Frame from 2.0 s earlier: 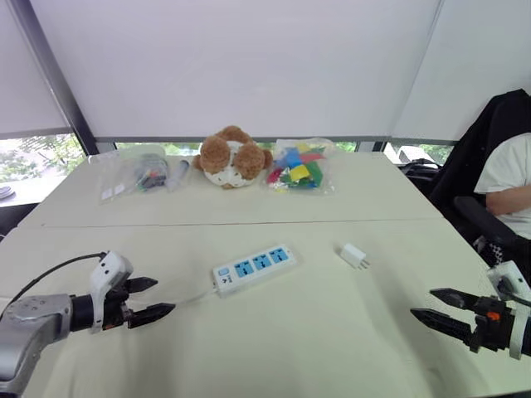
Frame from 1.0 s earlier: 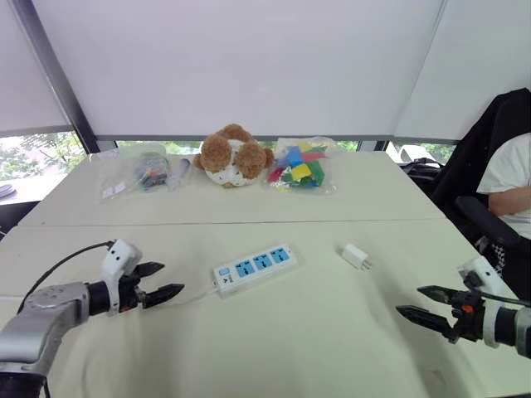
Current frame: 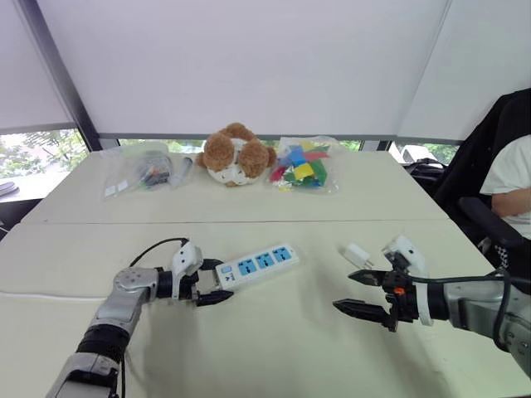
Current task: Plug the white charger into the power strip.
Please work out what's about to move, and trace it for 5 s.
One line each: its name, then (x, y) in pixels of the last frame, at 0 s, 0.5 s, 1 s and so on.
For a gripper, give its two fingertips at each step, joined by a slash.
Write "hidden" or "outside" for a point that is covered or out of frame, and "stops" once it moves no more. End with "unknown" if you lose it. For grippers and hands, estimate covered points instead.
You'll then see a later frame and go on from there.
white power strip with blue sockets: (257, 268) (262, 267) (275, 280) (280, 282) (282, 282) stops
white charger: (358, 256) (361, 257) (366, 259) (369, 260) (373, 258) (387, 261) (395, 307) (391, 308) (392, 307) (343, 265) (318, 233)
left gripper: (234, 294)/(224, 263) (240, 289)/(229, 260) (247, 298)/(242, 265) (251, 302)/(246, 269) (256, 303)/(248, 270) (256, 303)/(249, 270) (260, 301)/(253, 269) (258, 302)/(252, 269) (259, 302)/(253, 269) (260, 300)/(254, 269) (256, 295)/(254, 263)
right gripper: (333, 303)/(348, 276) (347, 294)/(365, 272) (362, 245)/(378, 228) (367, 264)/(375, 249) (363, 263)/(372, 248) (378, 269)/(384, 254) (387, 316)/(392, 299) (382, 323)/(377, 289) (380, 315)/(383, 295) (334, 270)/(334, 255) (305, 233)/(308, 222)

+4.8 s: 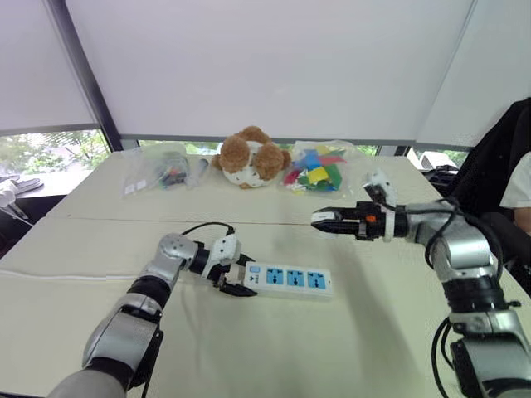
white power strip with blue sockets: (288, 280) (284, 284) (281, 286) (278, 288) (273, 292) (266, 299) (264, 302) (265, 303) (270, 302) (277, 300) (281, 299)
white charger: (324, 222) (311, 249) (308, 265) (309, 272) (304, 279) (296, 286) (293, 289) (294, 290) (302, 292) (311, 288) (314, 286)
left gripper: (258, 294)/(256, 262) (253, 297)/(252, 265) (250, 300)/(249, 267) (248, 302)/(247, 269) (242, 307)/(241, 274) (234, 315)/(232, 281) (233, 319)/(230, 285) (234, 321)/(232, 287) (240, 318)/(239, 284) (247, 315)/(246, 281) (251, 313)/(251, 279)
right gripper: (310, 224)/(313, 212) (298, 248)/(302, 237) (295, 262)/(300, 251) (297, 269)/(301, 257) (291, 278)/(294, 264) (283, 287)/(285, 272) (282, 290)/(283, 276) (282, 291)/(283, 277) (291, 303)/(293, 279) (296, 298)/(299, 277) (297, 289)/(298, 275)

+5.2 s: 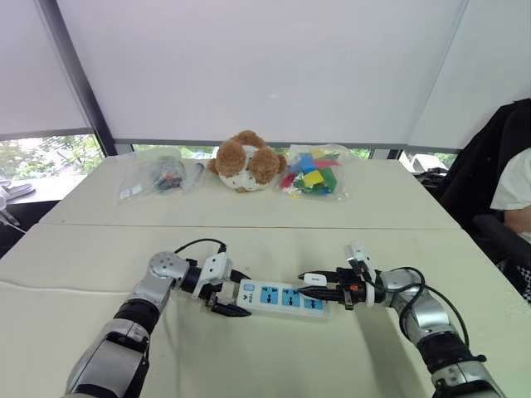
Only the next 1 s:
white power strip with blue sockets: (281, 299) (281, 298) (280, 284)
white charger: (314, 286) (314, 285) (308, 268)
left gripper: (251, 313)/(251, 279) (251, 313)/(251, 279) (251, 304)/(246, 270)
right gripper: (297, 289)/(298, 276) (301, 299)/(306, 272) (344, 303)/(352, 268)

